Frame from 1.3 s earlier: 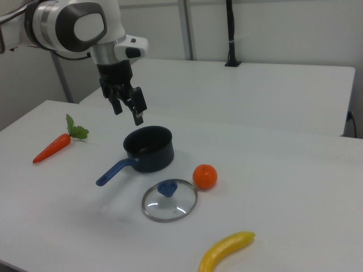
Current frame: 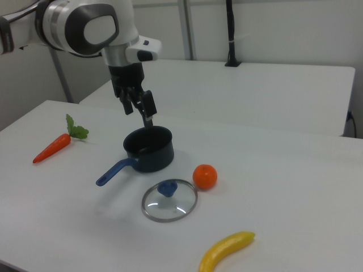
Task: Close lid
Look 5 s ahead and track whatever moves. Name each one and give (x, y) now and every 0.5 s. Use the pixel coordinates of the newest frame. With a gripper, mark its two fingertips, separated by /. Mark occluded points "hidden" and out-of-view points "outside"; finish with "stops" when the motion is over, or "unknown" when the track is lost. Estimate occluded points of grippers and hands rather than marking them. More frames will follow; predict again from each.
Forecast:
glass lid with blue knob: (170, 200) (170, 200) (170, 200) (170, 200) (170, 200) (170, 200) (170, 200) (169, 201) (169, 202) (173, 188) (171, 170)
gripper: (149, 127)/(132, 115) (177, 161)/(157, 149) (186, 176)/(170, 158) (173, 189)/(172, 169) (167, 197)/(166, 177) (169, 198)/(168, 178) (172, 201)/(171, 182) (171, 202)/(170, 186) (172, 201)/(171, 188) (174, 193)/(173, 180) (176, 170)/(175, 157)

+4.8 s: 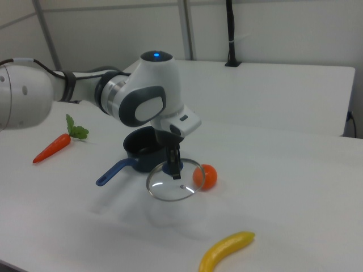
glass lid with blue knob: (176, 179) (163, 155) (157, 149) (151, 143) (145, 137) (146, 137) (146, 137) (146, 137) (146, 141) stops
gripper: (178, 179)/(177, 165) (166, 153)/(165, 142) (150, 147)/(149, 137) (146, 138)/(147, 127) (146, 136)/(146, 126) (146, 135)/(146, 124) (147, 137)/(147, 126) (147, 137)/(147, 126) (147, 141)/(147, 129) (146, 142)/(147, 125) (138, 130)/(128, 115)

